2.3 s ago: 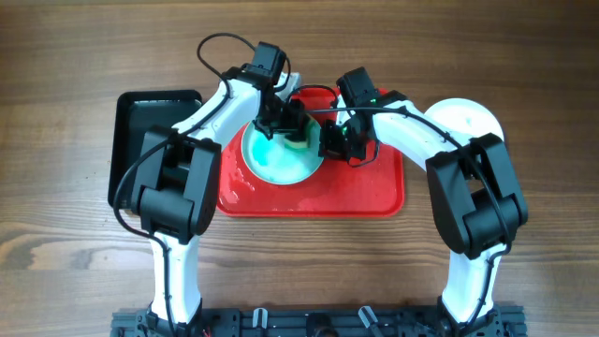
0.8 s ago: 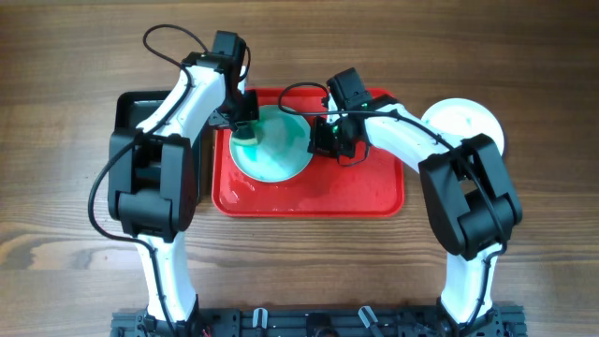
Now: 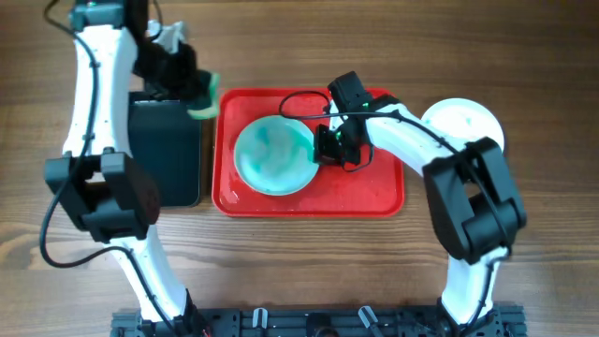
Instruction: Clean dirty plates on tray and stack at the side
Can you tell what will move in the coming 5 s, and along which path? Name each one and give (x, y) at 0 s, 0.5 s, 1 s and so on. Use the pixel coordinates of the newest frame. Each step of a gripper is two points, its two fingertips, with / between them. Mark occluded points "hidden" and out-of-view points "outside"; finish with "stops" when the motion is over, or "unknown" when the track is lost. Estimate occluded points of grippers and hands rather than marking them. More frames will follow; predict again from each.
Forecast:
light teal plate: (277, 155) (387, 123) (391, 110) (388, 99) (384, 81) (353, 112) (391, 129) (456, 136) stops
green and yellow sponge: (204, 98) (179, 111) (188, 111) (198, 110) (201, 110) (205, 110) (199, 111) (191, 114) (155, 138) (164, 157) (164, 156)
robot's left gripper: (205, 94)/(205, 94) (174, 107)/(174, 107) (196, 104)/(196, 104) (200, 102)/(200, 102) (200, 102)/(200, 102) (201, 102)/(202, 102) (206, 101)/(206, 101) (189, 106)/(189, 106) (152, 135)/(152, 135) (144, 162)/(182, 150) (116, 109)/(164, 90)
robot's right gripper: (315, 160)/(315, 160) (438, 131)/(438, 131) (531, 131)/(531, 131) (449, 105)/(449, 105) (410, 87)/(410, 87) (367, 118)/(367, 118) (487, 135)/(487, 135) (480, 149)/(502, 168) (431, 104)/(463, 118) (411, 107)/(445, 116) (436, 100)/(476, 105)

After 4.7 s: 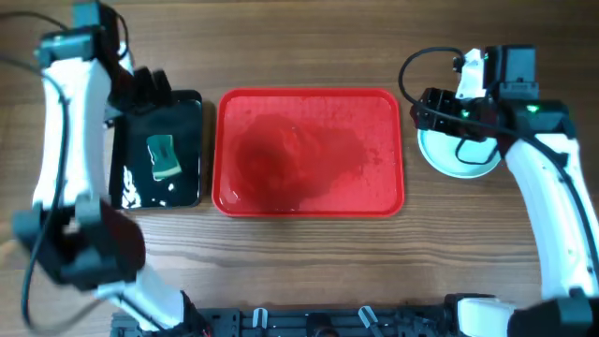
robot's left gripper: (125, 128)/(170, 111) (116, 109)/(165, 91) (117, 109)/(165, 91) (117, 109)/(166, 91) (117, 109)/(166, 91) (117, 109)/(166, 91) (117, 107)/(165, 89) (137, 110)/(188, 101) (158, 172)/(207, 169) (159, 178)/(209, 177) (156, 178)/(206, 176)
robot's right gripper: (412, 109)/(446, 116) (448, 123)/(507, 128) (447, 101)/(506, 105) (401, 158)/(451, 141) (398, 184)/(446, 167) stops

